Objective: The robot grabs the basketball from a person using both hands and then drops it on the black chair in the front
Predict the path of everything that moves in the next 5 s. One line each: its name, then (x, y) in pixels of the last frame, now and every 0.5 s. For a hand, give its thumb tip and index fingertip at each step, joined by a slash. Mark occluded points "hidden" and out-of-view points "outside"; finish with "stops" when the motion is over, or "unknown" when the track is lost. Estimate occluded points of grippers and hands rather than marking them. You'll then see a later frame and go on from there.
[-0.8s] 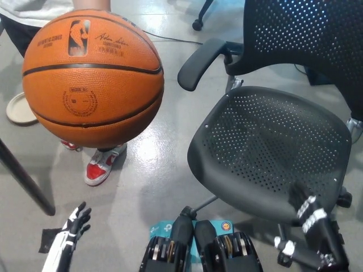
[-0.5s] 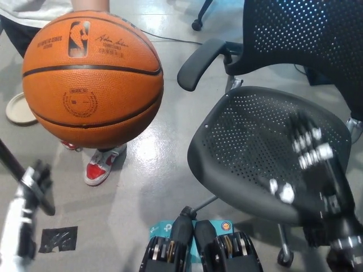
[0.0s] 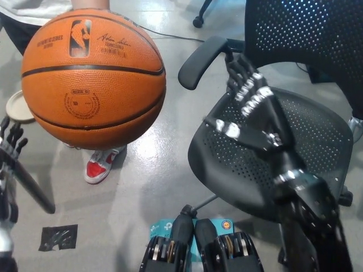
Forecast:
orange basketball: (94, 79) (100, 80) (104, 83) (108, 82) (103, 80) (104, 80) (115, 75) (133, 54) (175, 22) (238, 24) (267, 64)
left robot hand: (1, 142)/(7, 117) (8, 121)/(17, 93) (14, 113)/(25, 84) (20, 113)/(31, 85) (24, 106)/(28, 80) (38, 79)/(35, 65) (53, 68)/(47, 57) (70, 42)/(62, 32) (108, 5)/(96, 0) (181, 1)/(166, 1) (225, 31)/(210, 36)
right robot hand: (204, 119)/(242, 54) (182, 94)/(215, 37) (168, 84)/(198, 29) (168, 74)/(182, 38) (160, 71)/(168, 44) (155, 86)/(171, 56) (163, 85)/(181, 54) (184, 67)/(205, 33) (229, 35)/(255, 4) (287, 30)/(313, 11) (312, 65)/(330, 57)
human hand: outside outside outside outside outside outside outside outside (67, 69)/(74, 92) (38, 62)/(45, 73) (34, 57)/(45, 73)

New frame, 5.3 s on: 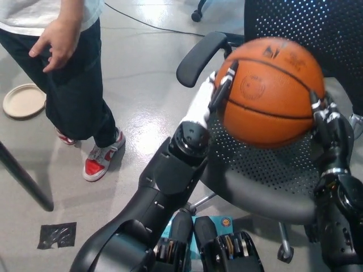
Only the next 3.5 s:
orange basketball: (270, 92) (270, 107) (278, 135) (291, 94) (286, 115) (288, 114) (290, 104) (283, 109)
left robot hand: (235, 61)/(219, 70) (236, 79)/(220, 88) (252, 56)/(236, 61) (239, 7)/(226, 16) (245, 20)/(238, 19) (168, 125)/(167, 116) (80, 223)/(90, 203) (79, 235)/(88, 214)
right robot hand: (312, 91)/(327, 92) (311, 103)/(324, 108) (343, 63)/(355, 54) outside outside (311, 157)/(346, 115) (262, 250)/(294, 193) (260, 271)/(286, 217)
human hand: (31, 55)/(44, 71) (36, 55)/(48, 70) (35, 56)/(47, 71) (37, 56)/(49, 70) (36, 57)/(48, 71) (43, 57)/(53, 70) (43, 59)/(54, 73) (32, 63)/(44, 76)

